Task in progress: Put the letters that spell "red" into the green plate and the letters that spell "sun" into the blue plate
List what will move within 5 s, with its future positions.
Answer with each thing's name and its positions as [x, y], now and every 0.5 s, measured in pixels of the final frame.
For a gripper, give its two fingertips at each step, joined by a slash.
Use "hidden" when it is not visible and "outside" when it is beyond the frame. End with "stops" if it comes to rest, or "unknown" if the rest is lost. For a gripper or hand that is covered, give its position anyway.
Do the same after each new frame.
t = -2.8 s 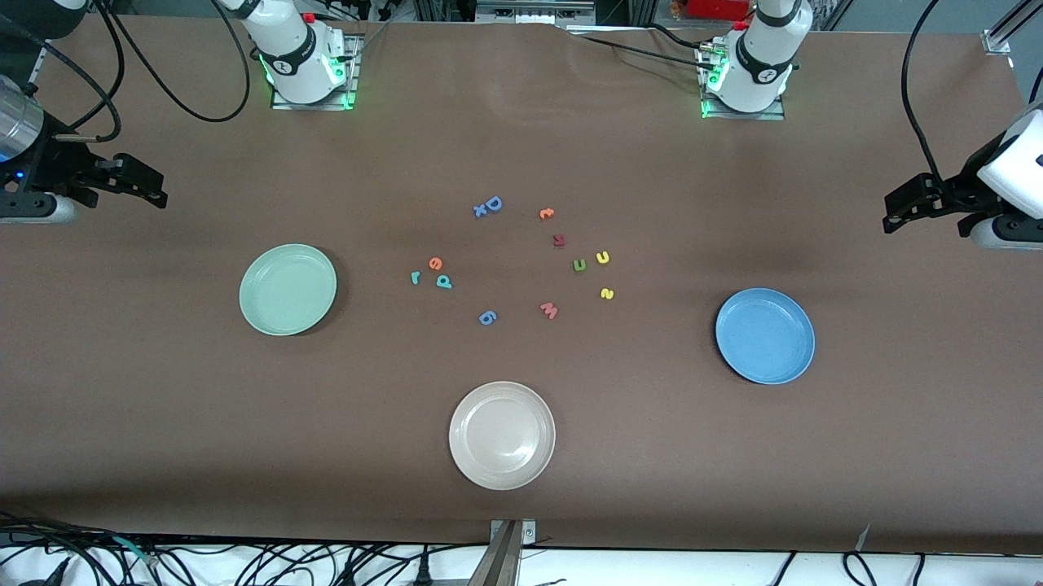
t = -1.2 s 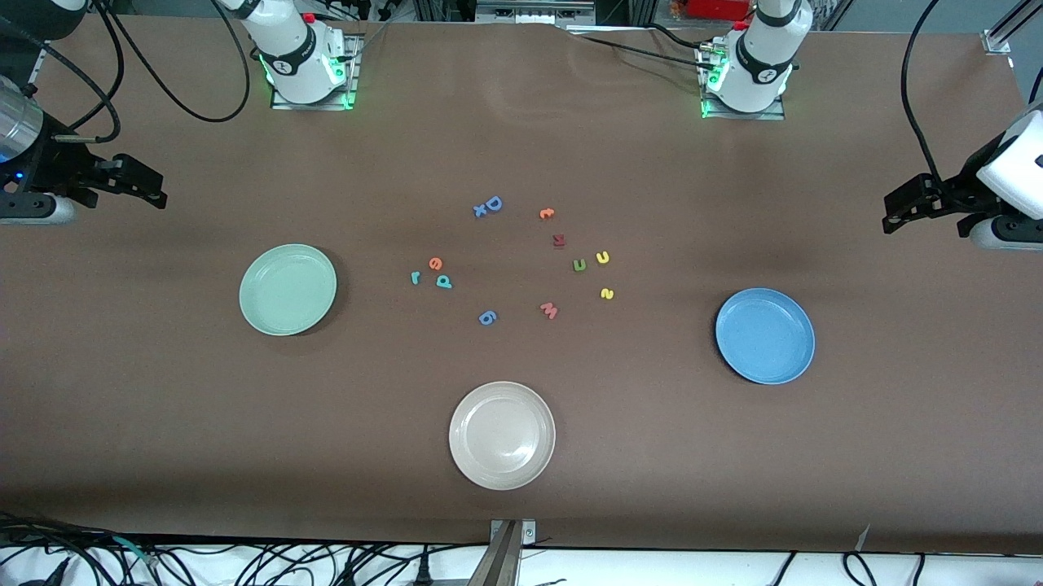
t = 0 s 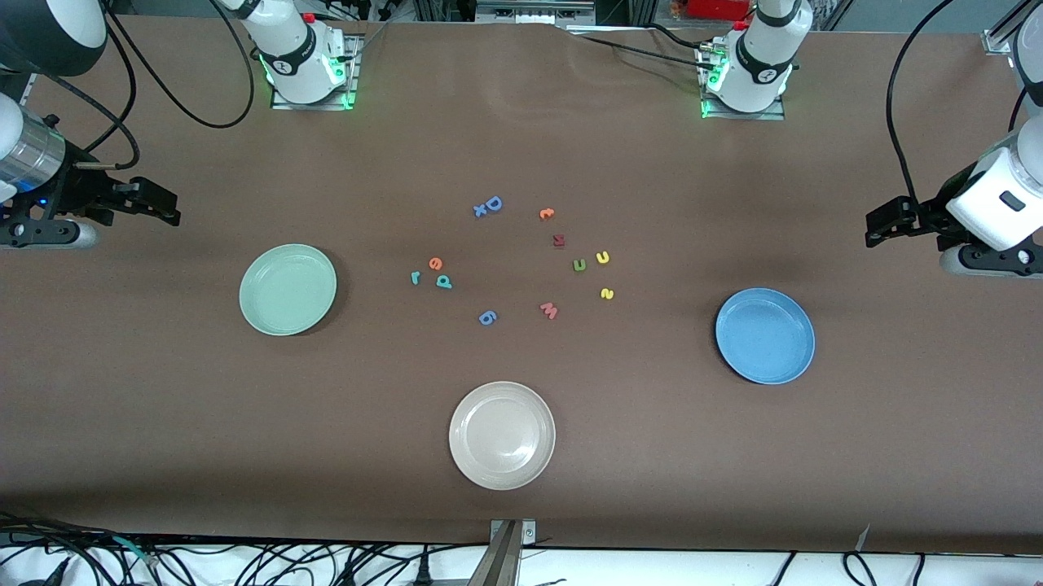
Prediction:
robot's left gripper: [868, 241]/[934, 245] [815, 269]/[870, 272] [719, 306]/[767, 313] [596, 318]/[640, 325] [587, 300]/[627, 307] [589, 293]/[629, 299] [591, 292]/[629, 298] [593, 292]/[620, 296] [599, 295]/[612, 297] stops
robot's right gripper: [115, 221]/[176, 221] [122, 223]/[182, 222] [172, 246]/[230, 240] [250, 265]/[303, 259] [320, 274]/[365, 268] [374, 276]/[412, 274] [393, 275]/[421, 275] [403, 278]/[424, 278] [407, 279]/[420, 278] [411, 279]/[418, 279] [367, 284]/[375, 284]

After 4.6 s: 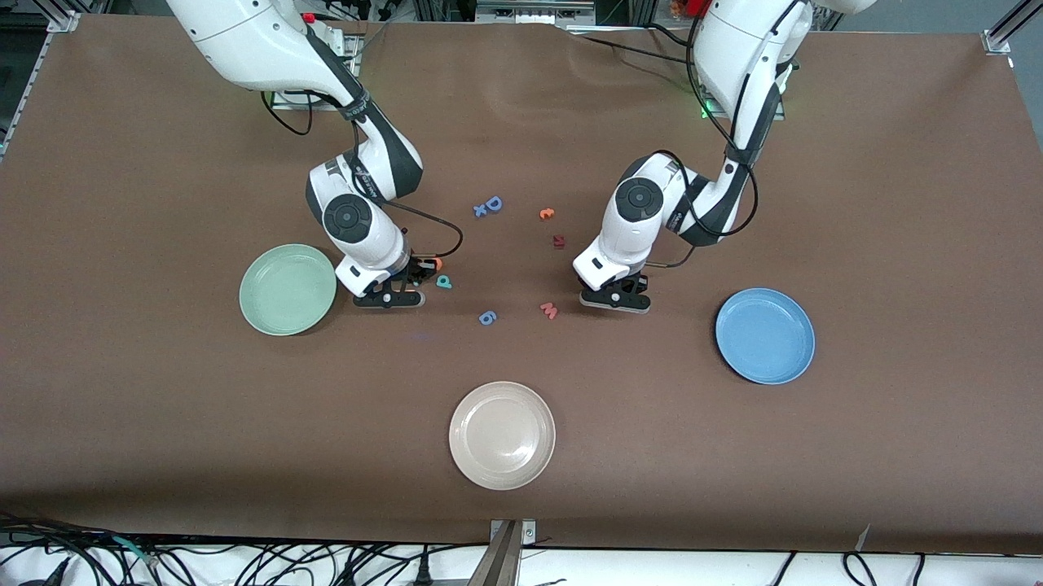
teal letter r: [416, 277] hidden hidden hidden hidden [303, 282] [303, 282] [303, 282] hidden hidden hidden
robot's left gripper: [600, 296]/[612, 298] [606, 298]/[619, 300] [675, 317]/[689, 318] [757, 331]/[772, 335] [715, 322]/[758, 333] [627, 292]/[672, 294] [595, 262]/[636, 261] [586, 255]/[626, 253] [587, 256]/[624, 255] [593, 256]/[617, 256] [599, 257]/[610, 257]
robot's right gripper: [411, 280]/[418, 280] [350, 284]/[358, 284] [301, 285]/[309, 286] [293, 283]/[309, 287] [303, 275]/[341, 283] [379, 278]/[414, 283] [419, 262]/[446, 267] [421, 264]/[446, 268] [424, 264]/[446, 268] [429, 266]/[441, 268] [405, 276]/[417, 279]

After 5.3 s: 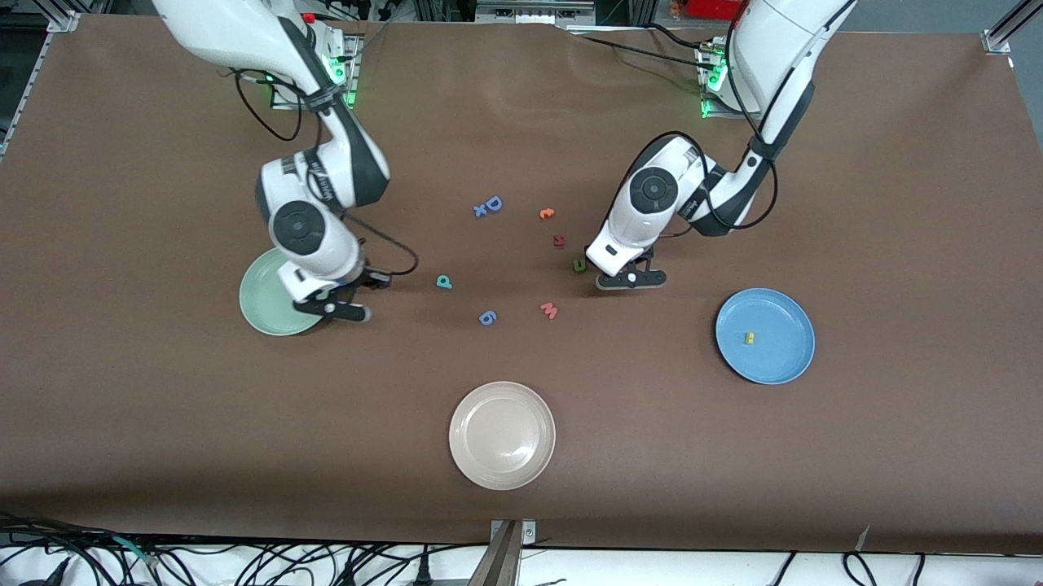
robot's left gripper: [606, 266]/[617, 266] [686, 301]/[699, 301] [764, 320]/[782, 321] [698, 315]/[743, 317] [597, 279]/[640, 276] [563, 268]/[604, 262] [561, 267]/[599, 261] [569, 265]/[590, 261] [573, 265]/[584, 263] [592, 281]/[604, 279] [698, 322]/[711, 321]
robot's right gripper: [356, 284]/[369, 287] [286, 291]/[299, 292] [258, 289]/[287, 291] [278, 288]/[321, 291] [349, 289]/[388, 297] [414, 282]/[449, 290] [422, 282]/[455, 289] [433, 283]/[452, 287] [435, 284]/[450, 286] [413, 295]/[428, 298] [323, 290]/[339, 292]

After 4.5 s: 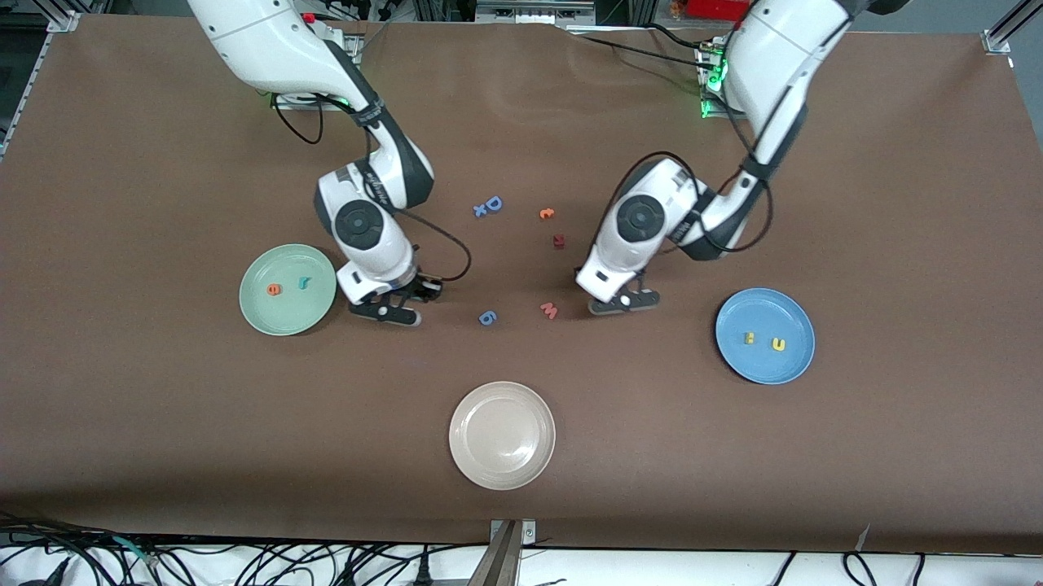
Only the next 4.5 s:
robot's left gripper: [594, 281]/[605, 280] [700, 322]/[713, 322] [751, 328]/[769, 329] [791, 326]/[835, 328] [859, 285]/[912, 289] [877, 244]/[941, 247] [908, 214]/[974, 215] [895, 213]/[960, 216] stops
robot's right gripper: [411, 295]/[427, 298] [321, 290]/[338, 292] [268, 281]/[284, 283] [253, 279]/[295, 284] [239, 271]/[292, 272] [199, 282]/[258, 284] [111, 221]/[172, 225] [103, 212]/[165, 213] stops

